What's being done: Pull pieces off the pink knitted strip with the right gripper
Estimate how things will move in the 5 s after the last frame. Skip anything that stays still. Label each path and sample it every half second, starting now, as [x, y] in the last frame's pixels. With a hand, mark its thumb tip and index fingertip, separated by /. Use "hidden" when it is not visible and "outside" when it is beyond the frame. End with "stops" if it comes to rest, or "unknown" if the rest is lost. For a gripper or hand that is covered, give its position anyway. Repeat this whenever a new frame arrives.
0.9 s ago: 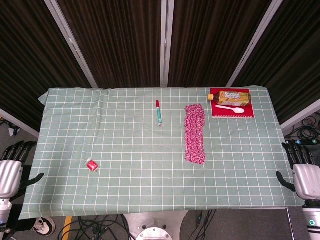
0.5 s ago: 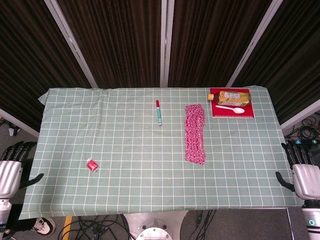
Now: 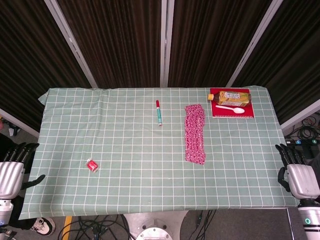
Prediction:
pink patterned card: [195, 157] [195, 157] [195, 157] [195, 157] [199, 157] [210, 158] [227, 161] [230, 161] stops
pink patterned card: [195, 156] [195, 156] [195, 156] [195, 156] [198, 156] [202, 157] [205, 158] [204, 158] [203, 159] [200, 161] [187, 166]
left robot hand: [45, 175]/[39, 144] [45, 176]/[39, 145] [40, 176]/[33, 145] [35, 176]/[27, 145] [33, 176]/[25, 145] [35, 176]/[26, 145] [38, 176]/[30, 145] [38, 176]/[31, 145] [36, 176]/[28, 145] [35, 176]/[27, 145] [31, 176]/[23, 144]
right robot hand: [283, 168]/[276, 145] [261, 175]/[249, 155] [229, 175]/[218, 159] [210, 171]/[200, 156] [209, 170]/[200, 156] [218, 172]/[210, 157] [235, 175]/[227, 160] [235, 173]/[227, 156] [223, 173]/[214, 157] [214, 174]/[205, 159] [201, 179]/[190, 164]

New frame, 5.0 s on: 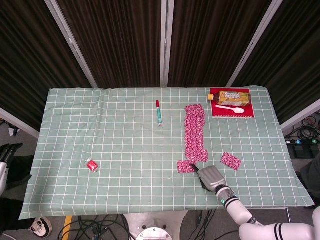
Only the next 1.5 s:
pink patterned card: [187, 166] [177, 170] stops
right robot hand: [201, 179]/[190, 164] [187, 182]/[177, 169] [187, 179]/[174, 164] [238, 160]/[227, 143]

